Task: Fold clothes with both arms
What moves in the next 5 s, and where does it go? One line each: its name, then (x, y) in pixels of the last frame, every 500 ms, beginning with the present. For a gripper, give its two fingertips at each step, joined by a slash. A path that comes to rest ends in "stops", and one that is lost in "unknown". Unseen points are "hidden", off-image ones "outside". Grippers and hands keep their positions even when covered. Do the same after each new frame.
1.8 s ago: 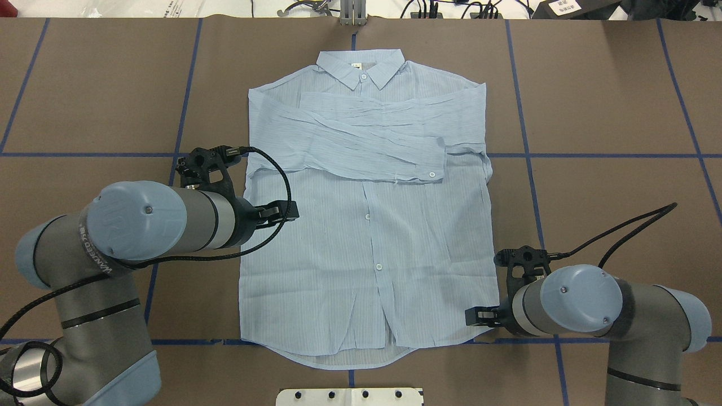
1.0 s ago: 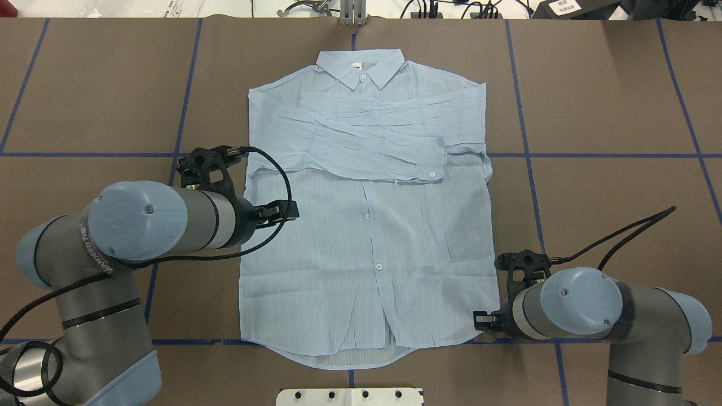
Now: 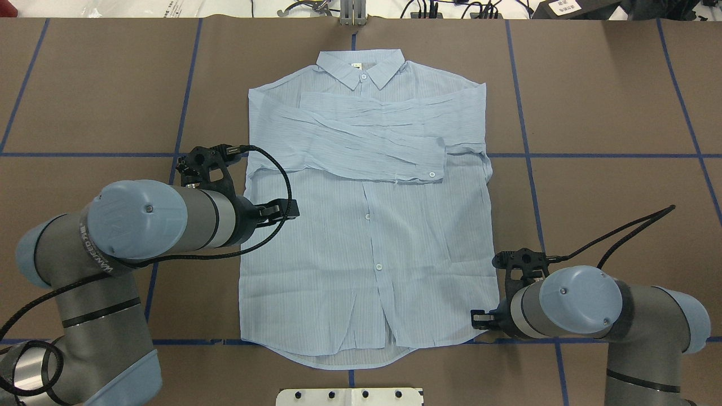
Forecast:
robot's left gripper: (247, 225)/(291, 213) (247, 225)/(291, 213) (247, 225)/(292, 213) (248, 226)/(292, 214) (248, 226)/(292, 214) (247, 226)/(291, 214) (242, 236)/(286, 224) (235, 290)/(278, 278) (227, 313)/(266, 303) (235, 320)/(257, 315) (235, 327)/(253, 323)
robot's right gripper: (481, 324)/(503, 324) (480, 322)/(503, 323) (481, 322)/(504, 322) (483, 319)/(505, 320) (485, 318)/(503, 319) (493, 319)/(493, 319) (492, 317)/(492, 317) (488, 312)/(488, 312) (486, 310)/(486, 310) stops

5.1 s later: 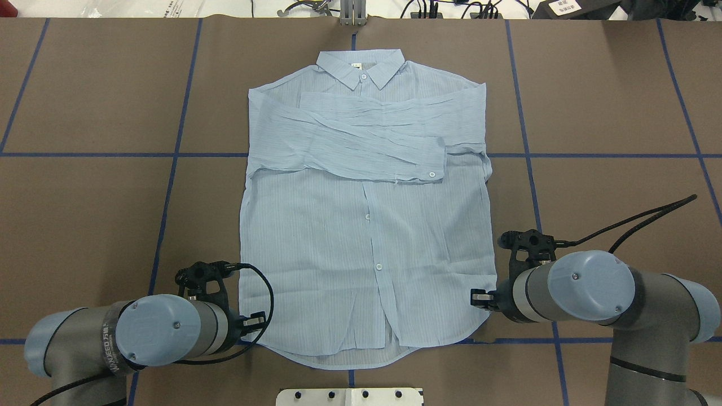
robot's left gripper: (235, 328)/(253, 324) (236, 334)/(255, 331) (238, 336)/(255, 332) (238, 336)/(254, 332) (240, 335)/(256, 332) (238, 335)/(254, 332) (242, 334)/(251, 332) (247, 331)/(248, 330) (245, 316)/(246, 316) (242, 306)/(243, 306) (240, 298)/(241, 298)
robot's right gripper: (487, 304)/(488, 304) (488, 302)/(488, 302) (488, 300)/(488, 300) (488, 300)/(488, 300) (489, 299)/(489, 299) (489, 299)/(489, 299) (489, 299)/(489, 299) (489, 296)/(489, 296) (485, 285)/(485, 285) (486, 271)/(486, 271) (491, 257)/(491, 257)

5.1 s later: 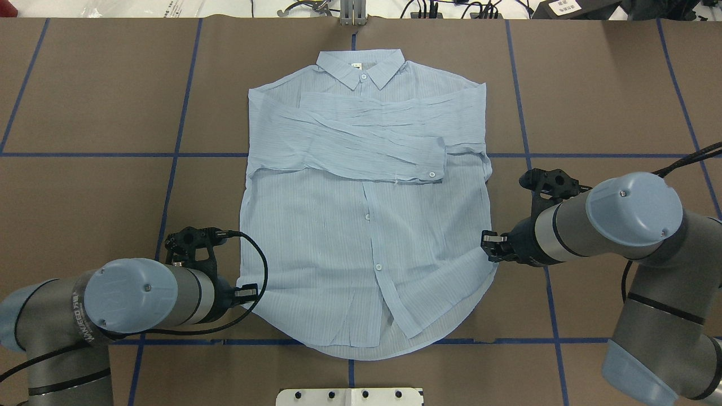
light blue button-up shirt: (368, 204) (368, 199) (368, 193) (368, 183) (368, 170) (368, 152) (368, 141) (364, 131) (363, 127) stops
robot's left gripper: (240, 298)/(241, 298) (237, 290)/(237, 290) (234, 280)/(234, 280) (229, 261)/(229, 261) (232, 235)/(232, 235) (225, 194)/(226, 194) (230, 135)/(230, 135) (216, 89)/(216, 88) (230, 76)/(231, 76) (234, 73)/(235, 73) (235, 70)/(235, 70)
robot's right gripper: (491, 256)/(491, 256) (497, 245)/(498, 245) (504, 235)/(504, 235) (505, 220)/(505, 220) (501, 189)/(501, 189) (507, 141)/(508, 142) (507, 98)/(507, 98) (493, 73)/(494, 73) (486, 65)/(486, 65) (484, 61)/(484, 62) (478, 58)/(478, 58)

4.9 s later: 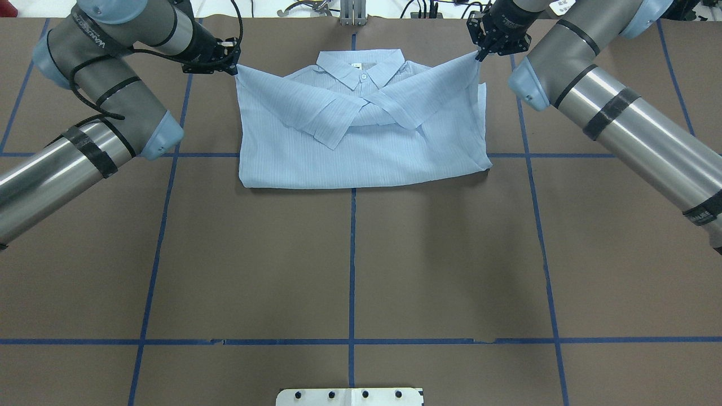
light blue button-up shirt: (364, 125) (364, 125) (364, 126) (364, 126) (364, 126) (364, 126) (365, 126) (365, 126) (365, 126) (374, 131) (412, 167)
robot's left gripper: (234, 71)/(235, 71) (235, 68)/(236, 67) (223, 70)/(247, 59) (210, 73)/(244, 57) (209, 72)/(244, 57) (210, 72)/(244, 56) (211, 71)/(245, 55) (210, 71)/(245, 55) stops
robot's right gripper: (479, 58)/(479, 58) (477, 58)/(478, 59) (471, 58)/(498, 67) (470, 98)/(507, 107) (456, 132)/(492, 138) (460, 144)/(482, 147) (477, 150)/(481, 150) (482, 152)/(482, 152) (480, 155)/(480, 155) (499, 176)/(499, 176) (536, 212)/(536, 212)

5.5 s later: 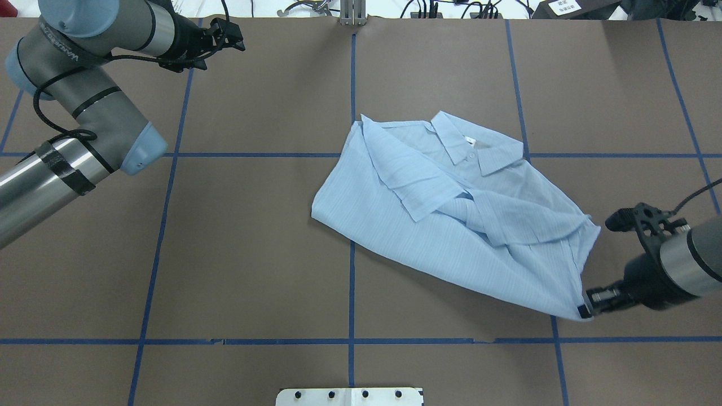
light blue button-up shirt: (460, 213) (484, 274) (487, 282) stops
robot's left gripper: (207, 65)/(242, 48) (211, 74)/(245, 57) (235, 98)/(270, 82) (283, 159)/(318, 143) (320, 209)/(352, 198) (335, 214)/(361, 206) (337, 221)/(361, 214) (335, 222)/(358, 216) (336, 223)/(355, 218) (339, 229)/(357, 224) (349, 236)/(351, 235)
robot's right gripper: (580, 314)/(580, 314) outside (526, 392)/(550, 383) (519, 273)/(555, 271) (525, 229)/(561, 230) (522, 220)/(558, 221) stops

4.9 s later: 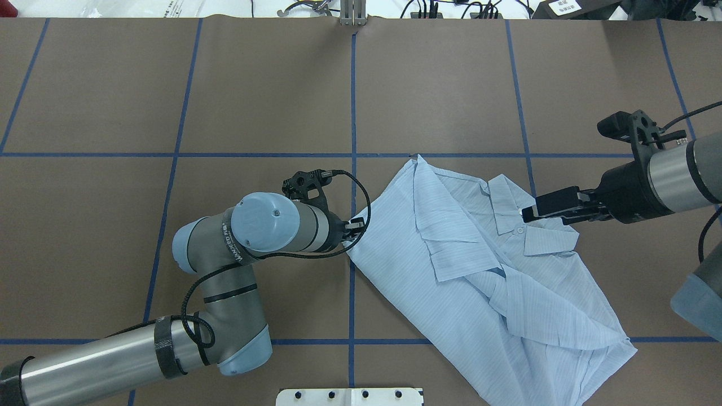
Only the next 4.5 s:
light blue button-up shirt: (487, 282) (478, 276) (428, 248) (396, 227) (387, 215) (378, 203) stops
robot's left gripper: (345, 236)/(355, 234) (341, 228)/(342, 227) (308, 164)/(308, 164) (301, 98)/(301, 98) (318, 77)/(319, 77) (310, 77)/(327, 75) (286, 73)/(321, 68) (232, 108)/(268, 104) (194, 132)/(233, 129) (190, 146)/(231, 143)
robot's right gripper: (523, 216)/(560, 219) (525, 214)/(561, 217) (527, 210)/(563, 214) (529, 204)/(565, 208) (528, 196)/(565, 200) (521, 189)/(558, 193) (501, 195)/(538, 197) (466, 219)/(506, 217) (403, 240)/(448, 233) (381, 257)/(423, 244)

